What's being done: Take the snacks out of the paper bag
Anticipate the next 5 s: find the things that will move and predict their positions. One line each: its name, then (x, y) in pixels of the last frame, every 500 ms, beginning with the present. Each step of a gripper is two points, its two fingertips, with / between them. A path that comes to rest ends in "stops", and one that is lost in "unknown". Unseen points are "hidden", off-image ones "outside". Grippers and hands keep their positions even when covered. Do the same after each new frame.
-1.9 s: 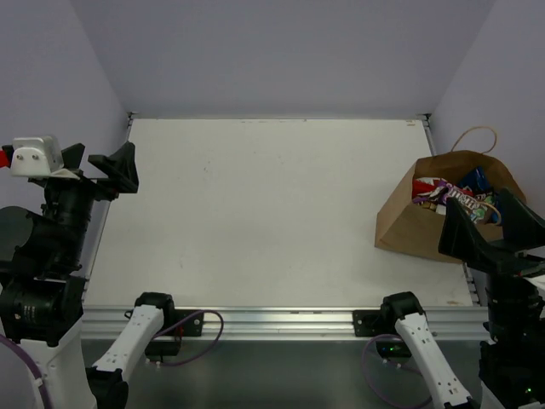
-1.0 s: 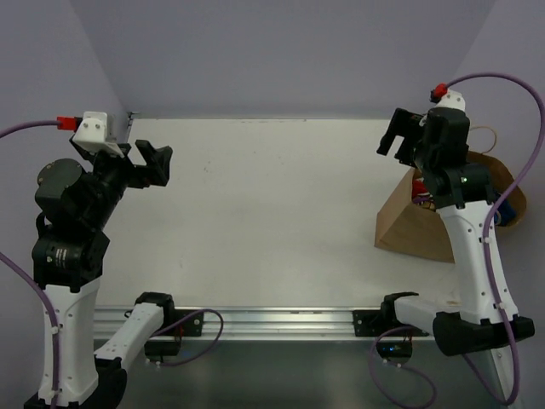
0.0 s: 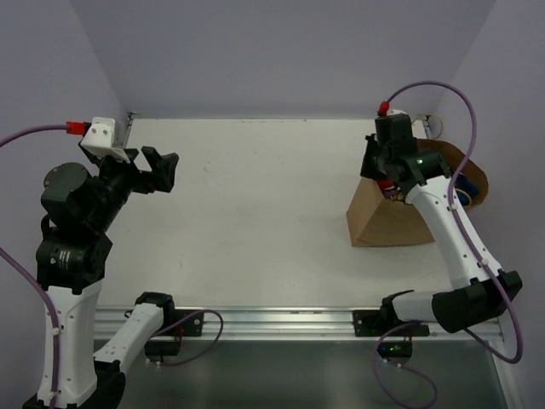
brown paper bag: (413, 196) (301, 189) (269, 196) (268, 196) (268, 196) (262, 194) (233, 186) (225, 187) stops
brown snack bar 1: hidden hidden hidden (260, 178) (260, 178) (255, 176) hidden hidden (250, 173) (323, 138) (306, 191)
purple M&M's packet 1: hidden hidden (274, 181) (274, 181) (274, 181) (268, 179) (242, 175) (232, 181) (232, 190) stops
brown snack bar 2: hidden (301, 202) (277, 205) (277, 205) (277, 205) (272, 204) hidden hidden hidden (241, 176) (241, 177)
purple M&M's packet 2: (396, 194) (288, 199) (260, 203) (260, 203) (260, 203) (254, 201) (234, 197) (223, 203) hidden (223, 204) (223, 204)
red, white and yellow chip bag: (390, 187) (281, 195) (247, 196) (246, 196) (246, 196) (240, 193) (221, 181) (212, 186) stops
blue chip bag: (456, 181) (323, 157) hidden (276, 161) (276, 161) (270, 159) (241, 149) (232, 152) stops
tan chip bag: hidden (305, 205) (283, 206) (283, 206) (283, 206) (277, 205) (251, 205) (239, 212) (238, 208) (238, 203) (238, 203)
robot's left gripper: (139, 149)/(177, 154) (141, 148)/(178, 153) (156, 151)/(190, 156) (219, 151)/(246, 157) (236, 155)/(247, 158) (229, 150)/(229, 150) (211, 140)/(211, 140) (208, 142)/(208, 142) (206, 142)/(206, 142) (196, 139)/(196, 139) (197, 140)/(197, 140)
robot's right gripper: (365, 168)/(365, 169) (252, 191)/(252, 191) (218, 196)/(240, 180) (287, 187)/(314, 166) (299, 193)/(327, 175) (268, 177)/(295, 158) (240, 178)/(261, 165) (222, 197)/(238, 189) (229, 189)/(229, 189) (341, 122)/(341, 122) (308, 189)/(308, 189)

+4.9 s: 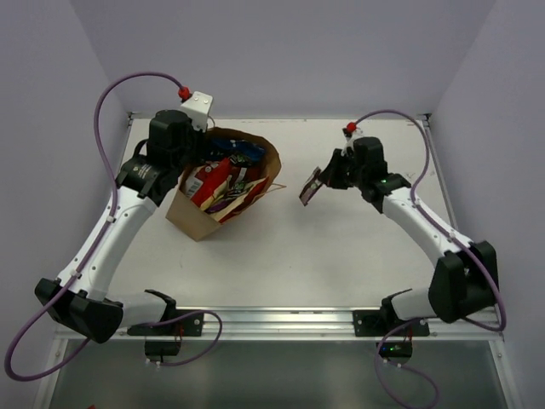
brown paper bag: (223, 183) (223, 184) (224, 185) (225, 185) (222, 181) (220, 177) (219, 172) (219, 171) (221, 173) (227, 189) (229, 192)
brown snack bar 1: (312, 186) (282, 212) stops
purple M&M's packet 1: (232, 192) (232, 193) (233, 193) (240, 186) (254, 148) (293, 136) (353, 144) (366, 152) (363, 155) stops
brown snack bar 2: (241, 176) (242, 177) (243, 178) hidden (239, 174) (238, 173) (236, 171) (237, 171) (240, 176) (234, 198) (233, 203)
purple M&M's packet 2: (223, 204) (224, 204) (226, 205) (226, 206) (223, 202) (219, 198) (214, 193) (214, 193) (217, 195) (224, 205) (226, 206)
red, white and yellow chip bag: (209, 183) (209, 183) (211, 184) (212, 184) (209, 181) (205, 177) (203, 173) (203, 172) (206, 176) (216, 188) (219, 190)
tan chip bag: (238, 203) (238, 204) (240, 204) (239, 206) (236, 202) (232, 198) (228, 195) (228, 196) (231, 200) (230, 215) (230, 218)
robot's left gripper: (196, 140)/(196, 140) (199, 141)/(199, 141) (201, 142)/(201, 142) (203, 142)/(203, 142) (200, 139)/(200, 139) (193, 121)/(193, 121) (197, 125)/(197, 125) (202, 130)/(202, 130) (213, 140)/(213, 140) (225, 156)/(225, 156) (226, 157)/(226, 157)
robot's right gripper: (319, 177)/(319, 177) (297, 178)/(316, 176) (262, 152)/(279, 135) (243, 169)/(253, 156) (251, 153)/(251, 153) (358, 130)/(358, 130) (381, 152)/(381, 152) (367, 130)/(384, 141) (256, 165)/(271, 147) (243, 211)/(254, 196) (238, 208)/(252, 195)

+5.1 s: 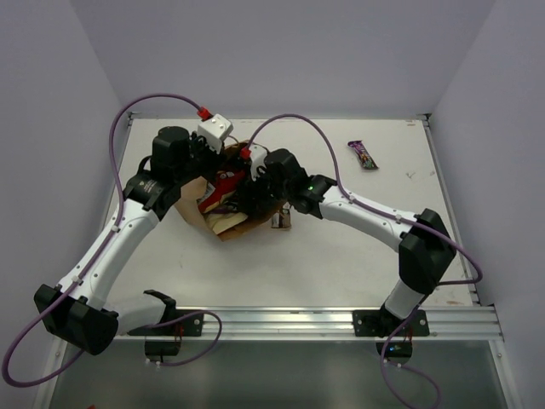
brown snack bar 2: (233, 203) (233, 208) (233, 207) (233, 207) (232, 209) (234, 209) (235, 207) (237, 206) (243, 203) (310, 171) (336, 205)
purple M&M's packet 2: (226, 206) hidden (234, 202) hidden hidden hidden (233, 200) (233, 200) (232, 198) (231, 195) (228, 193)
tan chip bag: (230, 218) (230, 220) (230, 219) (230, 219) (230, 221) (234, 220) (235, 220) (236, 219) (238, 216) (236, 209) (233, 207)
robot's left gripper: (226, 157)/(226, 157) (225, 159)/(225, 159) (224, 159)/(224, 159) (225, 159)/(225, 159) (227, 161)/(227, 161) (230, 163)/(230, 163) (229, 163)/(229, 163) (228, 162)/(228, 162) (226, 162)/(226, 162) (217, 158)/(217, 158) (214, 156)/(214, 156)
robot's right gripper: (238, 208)/(252, 196) (245, 208)/(248, 206) (247, 203)/(247, 203) (238, 213)/(255, 200) (231, 207)/(250, 205) (232, 206)/(243, 208) (237, 209)/(247, 211) (241, 209)/(248, 211) (243, 210)/(243, 210) (319, 163)/(319, 163) (339, 200)/(340, 201)

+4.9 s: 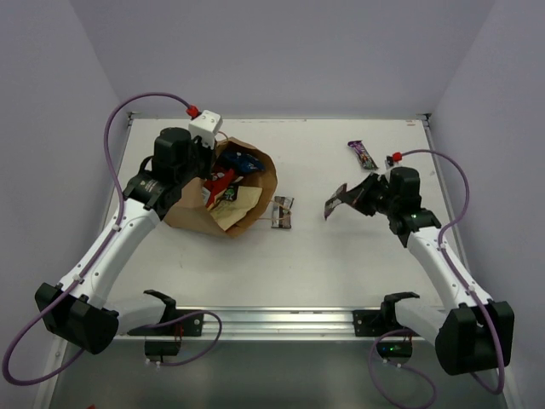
brown paper bag: (222, 190) (222, 190) (219, 191) (216, 191) (215, 191) (213, 188) (213, 189) (213, 191) (211, 192) stops
brown snack bar 2: (336, 201) (340, 231) stops
purple M&M's packet 2: (228, 193) (229, 193) (228, 194) (227, 195) (245, 187) (296, 164) (322, 185) hidden (330, 200) (330, 200) hidden
red, white and yellow chip bag: (217, 187) (217, 187) (217, 187) (216, 187) (214, 186) (209, 184) (210, 184) (211, 186) (210, 189) (211, 193) (216, 199)
blue chip bag: (241, 162) (242, 163) (240, 163) (237, 163) (233, 162) (229, 158) (230, 160) (231, 163) stops
robot's left gripper: (214, 156)/(214, 156) (216, 157)/(216, 157) (216, 158)/(216, 158) (216, 159)/(216, 159) (214, 160)/(214, 160) (200, 153)/(200, 153) (202, 154)/(202, 154) (208, 160)/(208, 160) stops
robot's right gripper: (340, 196)/(340, 196) (325, 188)/(344, 199) (245, 187)/(258, 191) (225, 192)/(236, 195) (229, 195)/(230, 195) (300, 149)/(300, 149) (331, 178)/(340, 184) (278, 170)/(297, 175) (206, 186)/(225, 192) (204, 189)/(208, 191) (225, 193)/(225, 193)

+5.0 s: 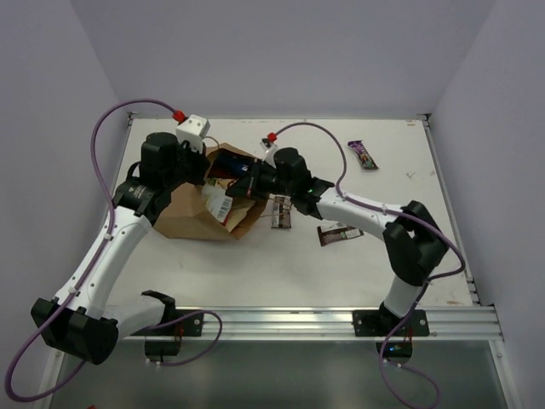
brown paper bag: (210, 195) (207, 195) (201, 193) (201, 193) (202, 197) (201, 201) (202, 204) (203, 205) (201, 200) (199, 193) (200, 194)
red, white and yellow chip bag: (217, 199) (260, 184) (298, 136) (274, 136) (282, 141) stops
red Doritos bag: hidden hidden hidden hidden hidden (200, 189) (201, 189) (203, 190) (226, 190) (282, 155) (349, 115)
blue chip bag: (232, 166) (225, 167) (215, 166) (215, 167) (219, 169) (218, 172) (217, 175) hidden hidden (210, 175) (208, 176)
tan chip bag: (232, 210) (220, 207) (206, 203) (207, 204) (211, 207) (211, 213) (214, 216) (219, 217) (214, 210) (205, 200) (206, 201)
robot's left gripper: (208, 163)/(208, 163) (202, 163)/(202, 163) (191, 163)/(191, 163) (194, 165)/(194, 165) (199, 168)/(199, 168) (199, 168)/(199, 168) (201, 171)/(201, 171) (200, 170)/(200, 170) (196, 162)/(196, 162) (192, 165)/(192, 165) (193, 167)/(193, 167)
robot's right gripper: (228, 191)/(228, 191) (266, 168)/(266, 168) (311, 106)/(311, 106) (284, 115)/(286, 117) (302, 134)/(323, 133) (234, 195)/(244, 175) (212, 206)/(220, 185) (208, 193)/(210, 190) (228, 185)/(229, 185) (290, 131)/(290, 131) (370, 91)/(370, 91)

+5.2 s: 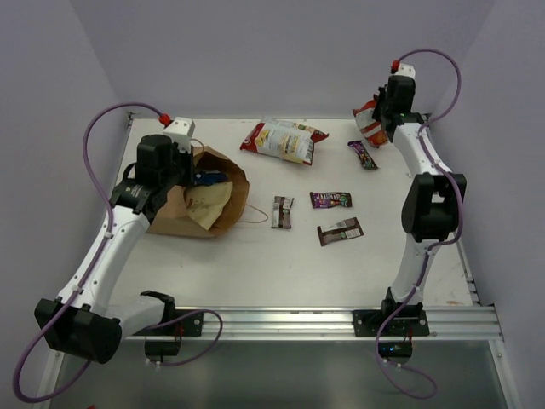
brown paper bag: (200, 196) (200, 199) (201, 204) (202, 207) (203, 208) (202, 208) (197, 201) (195, 198) (197, 201) (200, 206) (201, 208)
red Doritos bag: (373, 122) (386, 137) (379, 155) stops
blue chip bag: (209, 178) (211, 185) (212, 191) (211, 194) (210, 196) (209, 197) (236, 186) (273, 174) (301, 167) (313, 176) (312, 201)
tan chip bag: (207, 203) (210, 210) (212, 217) (214, 221) (215, 222) (214, 222) (209, 206) (206, 198) (207, 207) (209, 214) (208, 218)
robot's right gripper: (382, 110)/(382, 110) (398, 138)/(419, 151) (380, 143)/(405, 155) (237, 202)/(251, 178) (202, 203)/(211, 175) (209, 198)/(209, 197) (238, 180)/(238, 180) (322, 127)/(322, 127) (319, 149)/(330, 145) (286, 142)/(310, 128) (225, 206)/(235, 175)

